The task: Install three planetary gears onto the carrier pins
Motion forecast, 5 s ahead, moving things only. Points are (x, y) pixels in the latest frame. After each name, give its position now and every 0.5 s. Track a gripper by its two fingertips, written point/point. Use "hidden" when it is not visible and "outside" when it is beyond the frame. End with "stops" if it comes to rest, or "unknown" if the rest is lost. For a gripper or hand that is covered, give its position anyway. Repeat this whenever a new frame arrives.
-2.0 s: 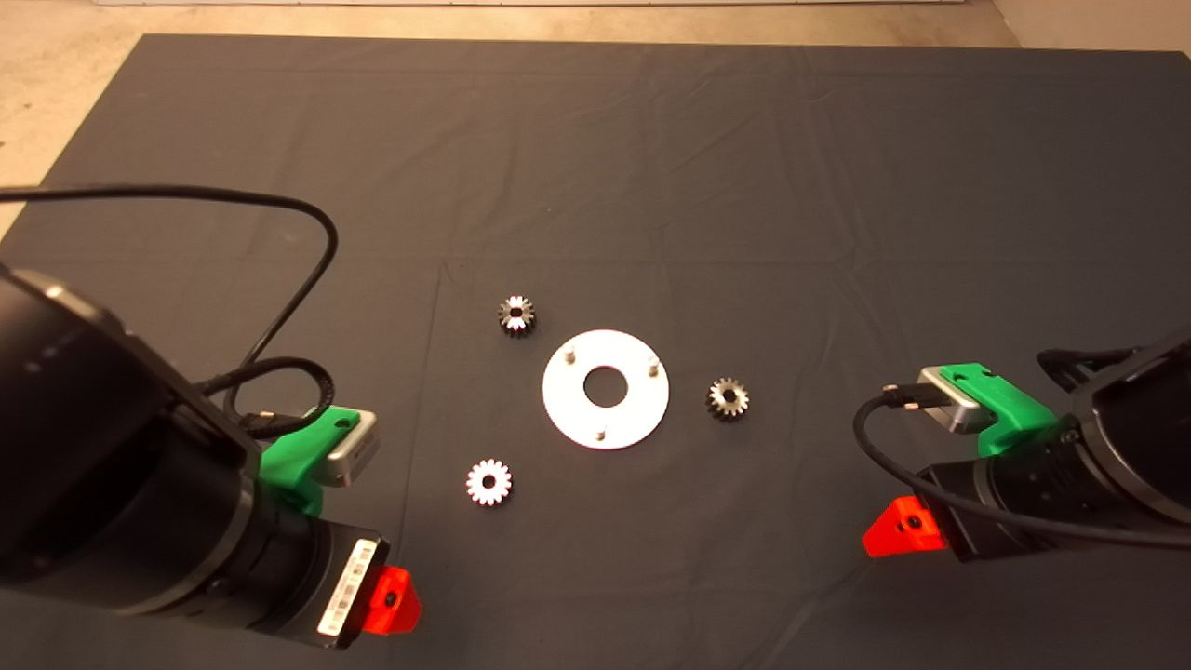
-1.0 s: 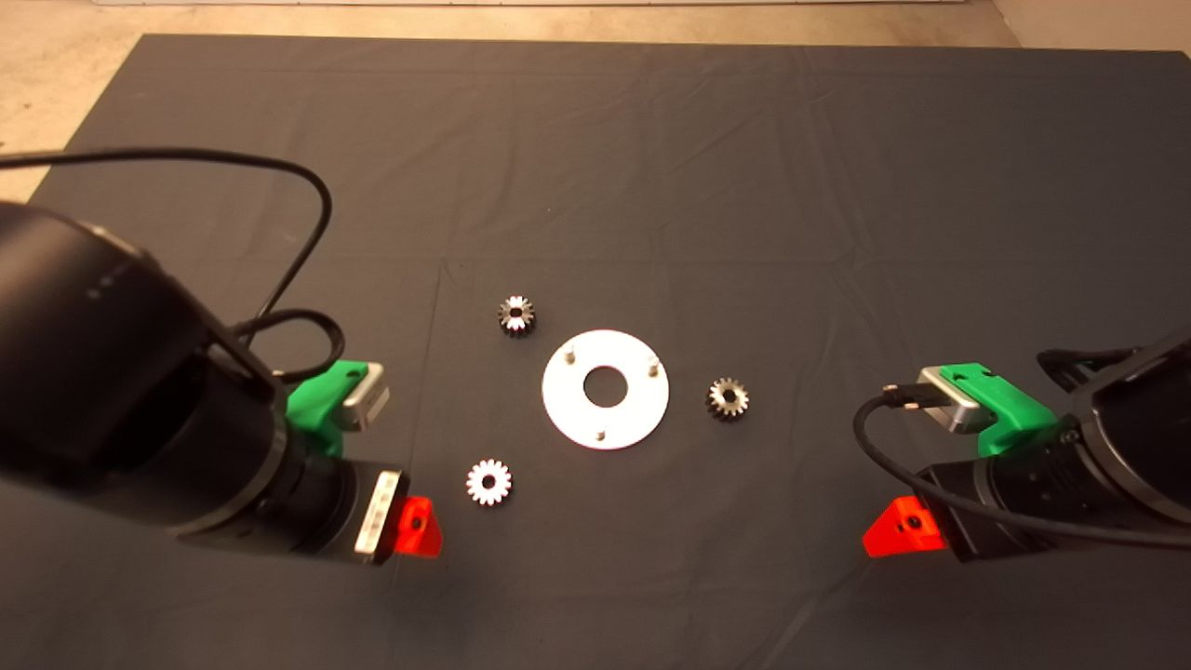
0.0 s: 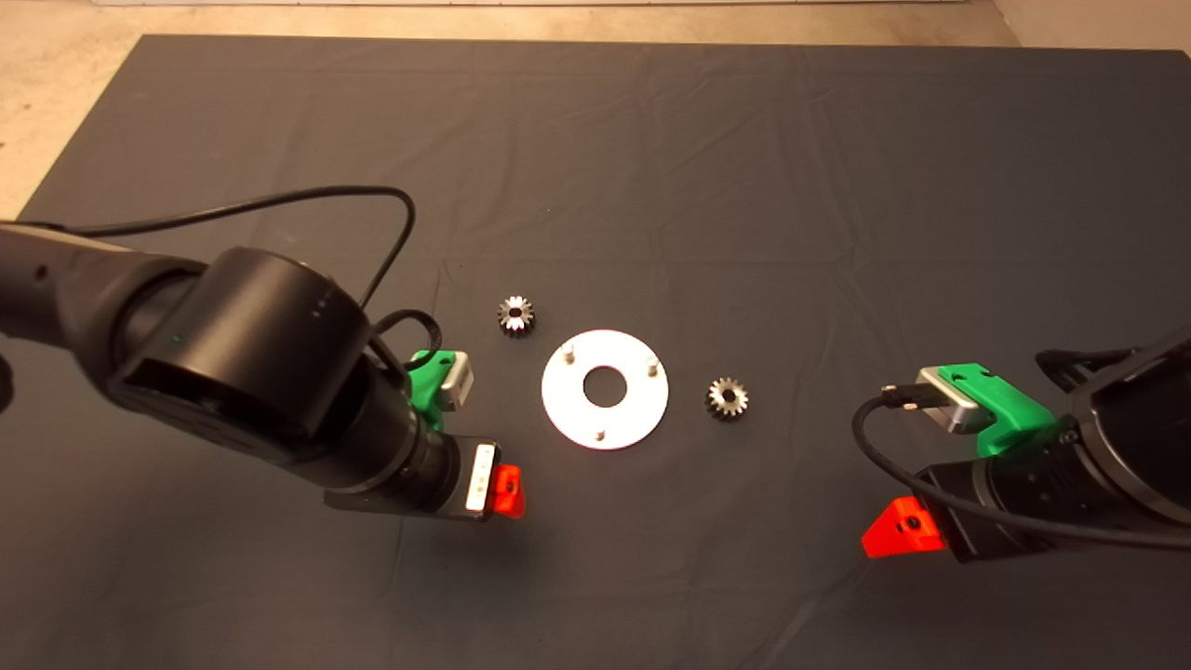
robot's left gripper: (404, 507)/(512, 510) (420, 527)/(523, 524) (442, 505)/(540, 498) (463, 506)/(558, 499) (464, 494)/(556, 490) (461, 488)/(552, 485) (455, 494)/(545, 491) (459, 493)/(543, 490) (462, 489)/(539, 487) stops

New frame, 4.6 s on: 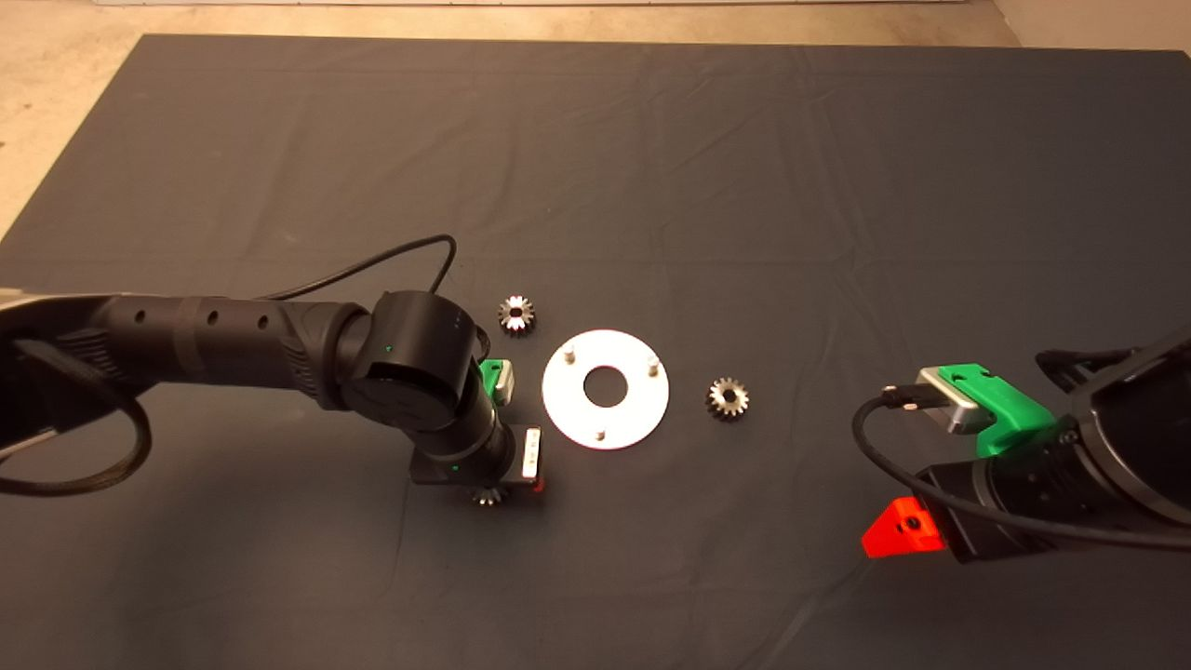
silver planetary gear: (489, 482) (489, 482) (489, 482) (489, 482) (489, 482) (489, 482) (489, 482) (490, 484) (498, 472) (523, 457) (546, 454)
robot's left gripper: (467, 487)/(533, 485) (469, 497)/(531, 495) (474, 498)/(527, 496) (475, 494)/(523, 493) (476, 492)/(515, 491) (478, 492)/(511, 492) (480, 493)/(510, 492) (481, 494)/(509, 493) (492, 487)/(521, 488) (529, 471)/(559, 475) (537, 465)/(567, 468)
robot's right gripper: (877, 546)/(992, 535) (877, 546)/(992, 535) (877, 546)/(992, 535) (874, 548)/(988, 535) (870, 551)/(984, 536) (870, 550)/(984, 536) (870, 551)/(984, 536) (871, 550)/(985, 535) (889, 540)/(1006, 535) stops

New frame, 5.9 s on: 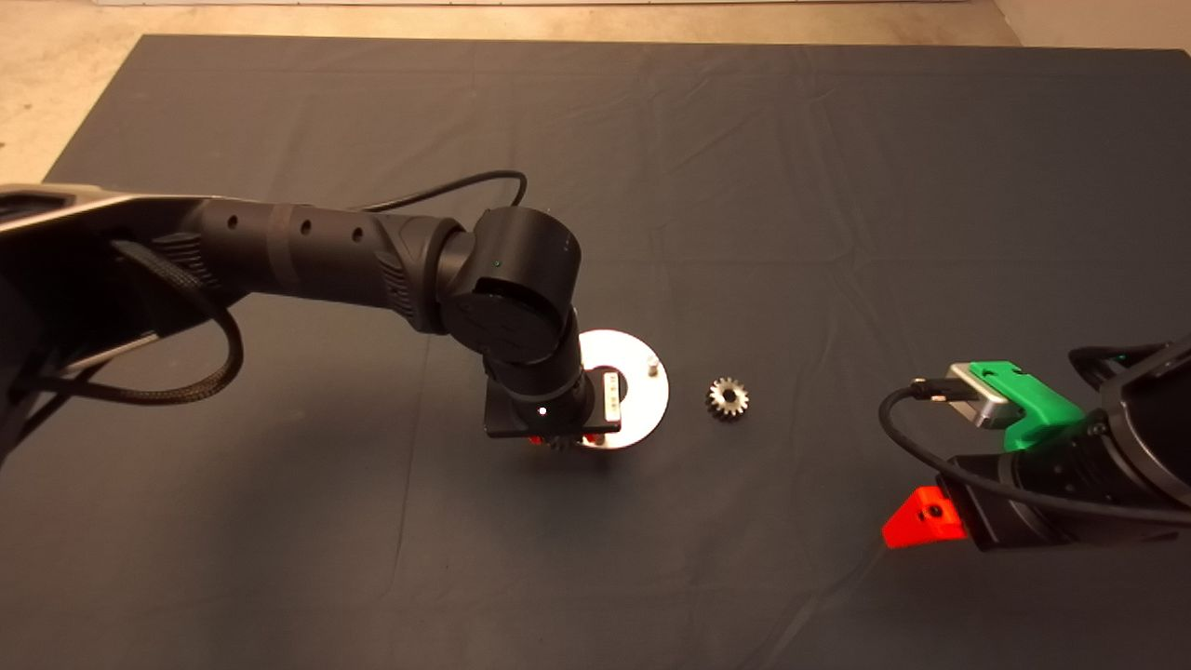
silver planetary gear: (564, 432) (571, 421) (576, 416) (580, 418) (588, 421) (586, 419) (584, 417) (587, 418) (601, 423) stops
robot's left gripper: (554, 443)/(583, 440) (564, 432)/(593, 427) (566, 424)/(593, 417) (572, 429)/(600, 421) (580, 431)/(608, 423) (577, 428)/(604, 419) (574, 427)/(601, 418) (577, 428)/(603, 419) (591, 434)/(618, 426) stops

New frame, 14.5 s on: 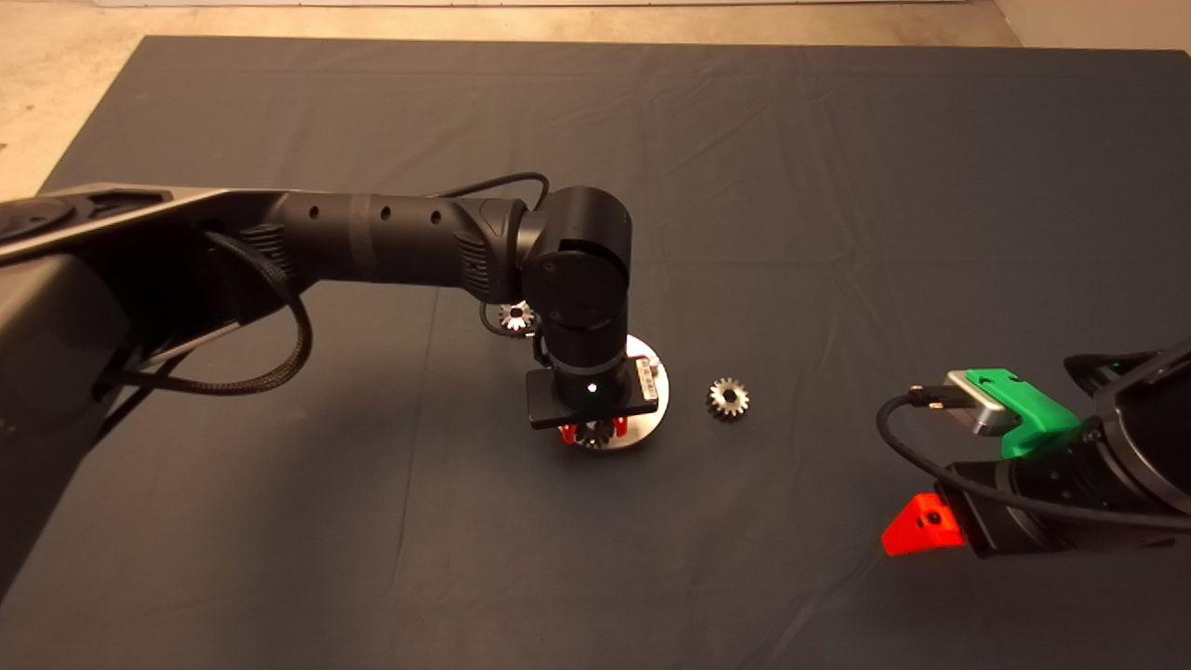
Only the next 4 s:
robot's left gripper: (586, 439)/(613, 433) (597, 443)/(623, 437) (597, 443)/(624, 437) (596, 444)/(625, 436) (583, 448)/(620, 440) (580, 437)/(624, 429) (527, 401)/(589, 394) (335, 454)/(414, 442) (251, 537)/(356, 528)
robot's right gripper: (897, 544)/(1015, 542) (897, 544)/(1015, 543) (897, 544)/(1015, 542) (897, 544)/(1015, 542) (897, 544)/(1015, 542) (897, 544)/(1015, 543) (897, 544)/(1015, 542) (857, 483)/(961, 474) (799, 433)/(889, 419)

